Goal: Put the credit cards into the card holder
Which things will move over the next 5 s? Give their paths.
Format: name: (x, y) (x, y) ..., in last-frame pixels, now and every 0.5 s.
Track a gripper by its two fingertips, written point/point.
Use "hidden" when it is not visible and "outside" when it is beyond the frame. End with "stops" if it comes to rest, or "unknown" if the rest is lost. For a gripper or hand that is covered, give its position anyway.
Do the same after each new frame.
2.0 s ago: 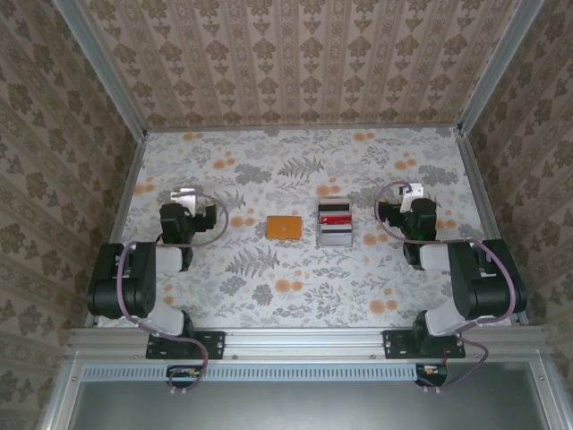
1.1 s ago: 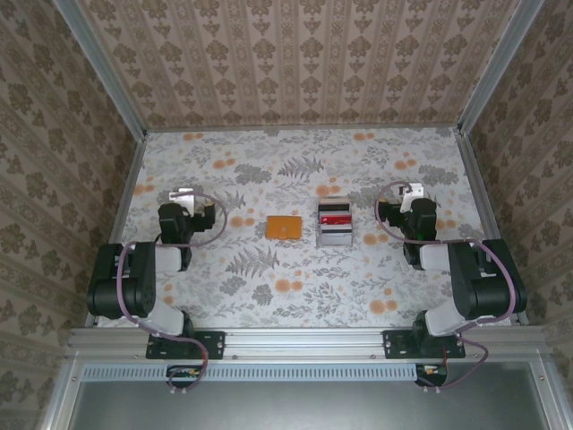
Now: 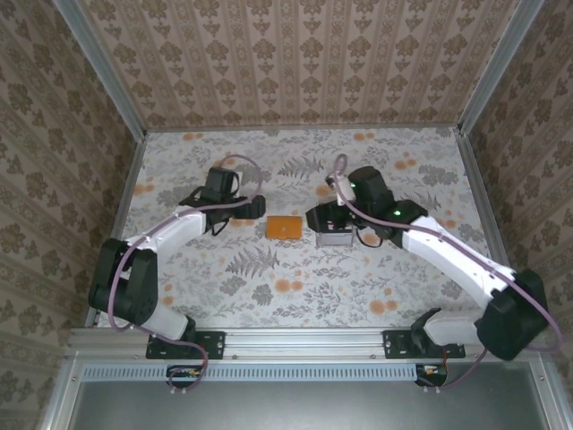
orange card holder: (284, 228) (284, 228) (284, 228) (284, 228) (283, 227) (285, 227) (287, 235) (296, 248) (305, 256) (314, 258) (322, 261)
robot's left gripper: (230, 205)/(259, 205) (210, 204)/(237, 196) (214, 210)/(240, 202) (217, 210)/(242, 202) (218, 211)/(243, 204) (229, 214)/(253, 207) (234, 217)/(253, 209) (266, 227)/(283, 231) (272, 235)/(287, 238) (285, 248)/(299, 252) (279, 235)/(292, 233)
robot's right gripper: (307, 218)/(329, 210) (273, 235)/(291, 229) (277, 233)/(292, 227) (280, 233)/(293, 228) (285, 230)/(287, 230) (283, 221)/(286, 220) (287, 240)/(289, 239) (297, 235)/(299, 233) (310, 243)/(312, 242) (339, 252)/(341, 251) (321, 243)/(322, 242)

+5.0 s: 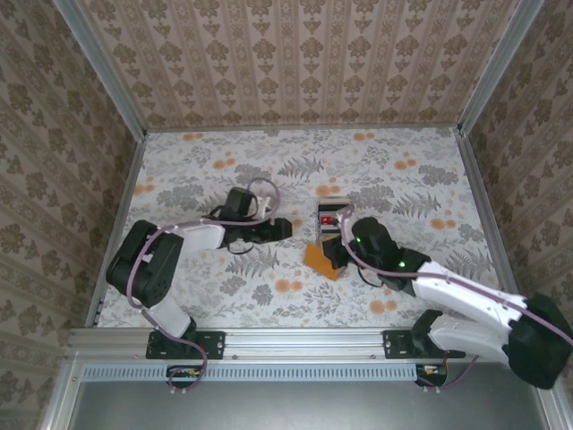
orange card holder: (322, 261) (260, 255) (264, 270) (266, 265) (270, 258) (275, 255) (275, 250) (271, 245) stops
robot's left gripper: (280, 236)/(293, 233) (213, 219)/(225, 208) (228, 242)/(240, 233) (230, 259)/(243, 250) (243, 263)/(255, 255) (254, 254)/(263, 246) (257, 246)/(259, 244) (250, 237)/(250, 237) stops
robot's right gripper: (322, 243)/(323, 242) (256, 243)/(257, 241) (291, 263)/(293, 262) (297, 253)/(299, 252) (301, 250)/(302, 249) (304, 252)/(306, 251) (303, 250)/(305, 250) (300, 251)/(311, 246) (269, 239)/(279, 237) (258, 243)/(268, 244) (253, 243)/(265, 245)

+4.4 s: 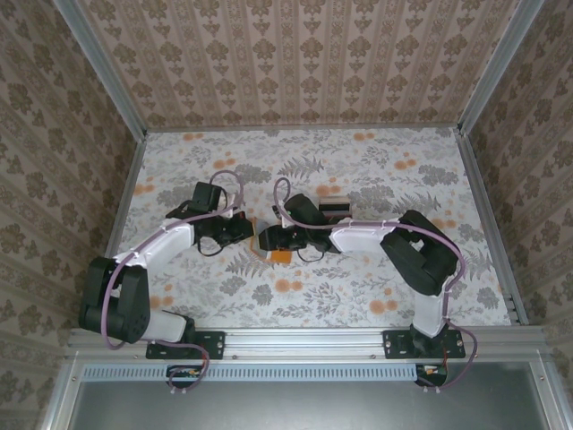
orange card holder: (271, 243) (270, 243) (269, 243) (269, 244) (269, 244) (268, 245) (266, 245) (262, 246) (258, 247) (258, 247) (275, 250)
robot's left gripper: (253, 234)/(253, 234) (252, 235)/(252, 235) (247, 238)/(247, 238) (248, 238)/(248, 238) (248, 238)/(248, 238) (245, 241)/(245, 241) (242, 244)/(242, 244) (236, 250)/(244, 246) (233, 241)/(242, 237) (258, 243)/(264, 241) (285, 246)/(290, 245)
robot's right gripper: (259, 244)/(270, 244) (255, 244)/(267, 246) (253, 243)/(263, 244) (252, 245)/(265, 247) (253, 246)/(263, 247) (261, 247)/(267, 247) (275, 247)/(287, 245) (279, 240)/(292, 238) (281, 238)/(294, 236) (297, 224)/(310, 223) (345, 215)/(359, 217)

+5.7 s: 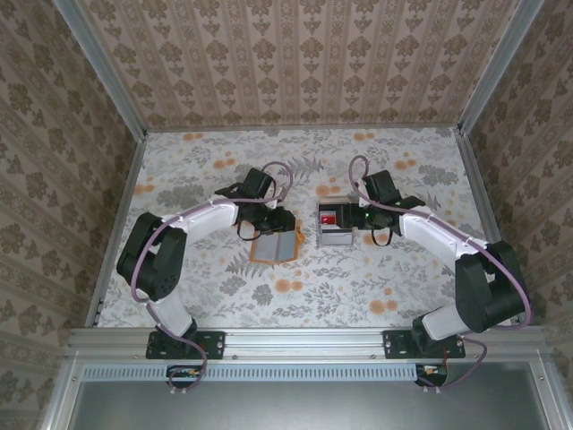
black credit card: (334, 207) (334, 207) (334, 207) (335, 207) (336, 206) (337, 206) (337, 204) (337, 203) (336, 202) (334, 200) (331, 195)
robot's left gripper: (286, 230)/(293, 229) (291, 219)/(299, 217) (303, 222)/(312, 221) (306, 224)/(315, 222) (308, 221)/(318, 220) (308, 221)/(318, 220) (308, 221)/(318, 219) (308, 221)/(318, 219) (309, 220)/(318, 219) (309, 220)/(318, 219) (306, 216)/(315, 214)
robot's right gripper: (339, 219)/(357, 220) (330, 207)/(350, 203) (331, 201)/(351, 192) (329, 209)/(349, 199) (328, 211)/(349, 200) (332, 202)/(351, 193) (333, 199)/(348, 192) (332, 198)/(340, 194) (333, 198)/(335, 197) (333, 196)/(334, 195) (336, 187)/(336, 187)

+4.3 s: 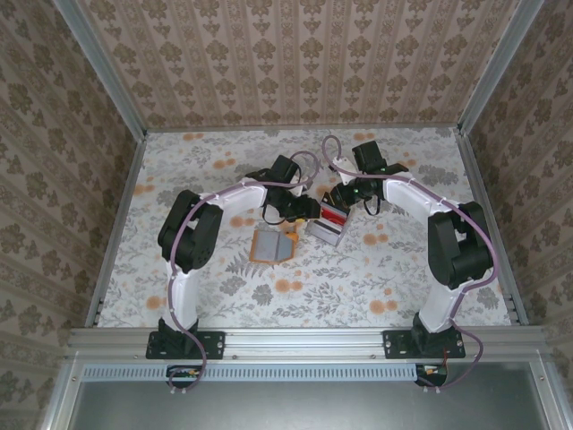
orange card holder: (273, 245) (273, 245) (273, 245) (273, 245) (273, 245) (273, 245) (273, 245) (273, 245) (273, 245) (276, 235) (278, 225)
black credit card: (336, 202) (332, 197) (329, 192) (325, 184) (322, 177) (321, 181) (320, 192) (296, 282) (295, 278) (290, 244) (283, 222)
robot's left gripper: (309, 220)/(318, 219) (308, 220)/(318, 218) (301, 200)/(310, 196) (308, 184)/(315, 180) (313, 176)/(313, 176) (311, 176)/(311, 176) (279, 183)/(285, 179) (253, 205)/(261, 202) (267, 213)/(274, 210) (261, 231)/(269, 228) (269, 250)/(276, 248)
robot's right gripper: (333, 198)/(334, 198) (335, 188)/(336, 187) (338, 184)/(339, 184) (331, 176)/(331, 176) (328, 169)/(328, 169) (324, 174)/(326, 176) (322, 190)/(322, 190) (297, 276)/(297, 276) (296, 273)/(296, 273) (293, 237)/(293, 237) (282, 217)/(282, 217)

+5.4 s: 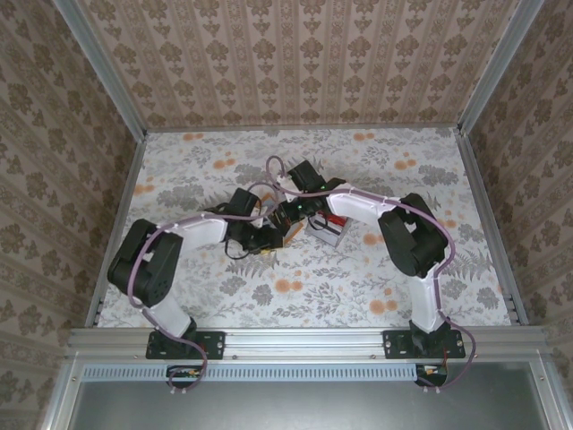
orange card holder: (278, 221) (275, 220) (275, 220) (274, 229) (272, 243) (270, 252) (269, 252) (269, 252) (271, 250) stops
black credit card: (279, 221) (287, 224) (289, 223) (289, 227) (287, 235) (284, 241) (278, 244) (273, 247) (272, 248) stops
robot's left gripper: (273, 249)/(281, 247) (249, 210)/(257, 206) (246, 202)/(260, 201) (258, 210)/(260, 209) (251, 249)/(255, 247) (246, 255)/(252, 249) (235, 256)/(244, 250) (242, 259)/(244, 258) (244, 258)/(245, 257) stops
robot's right gripper: (280, 218)/(280, 218) (287, 220)/(288, 220) (290, 219)/(290, 219) (291, 221)/(291, 220) (288, 224)/(288, 224) (282, 238)/(282, 238) (279, 243)/(279, 243) (275, 245)/(275, 245) (275, 245)/(275, 245) (270, 245)/(270, 245) (267, 245)/(268, 245)

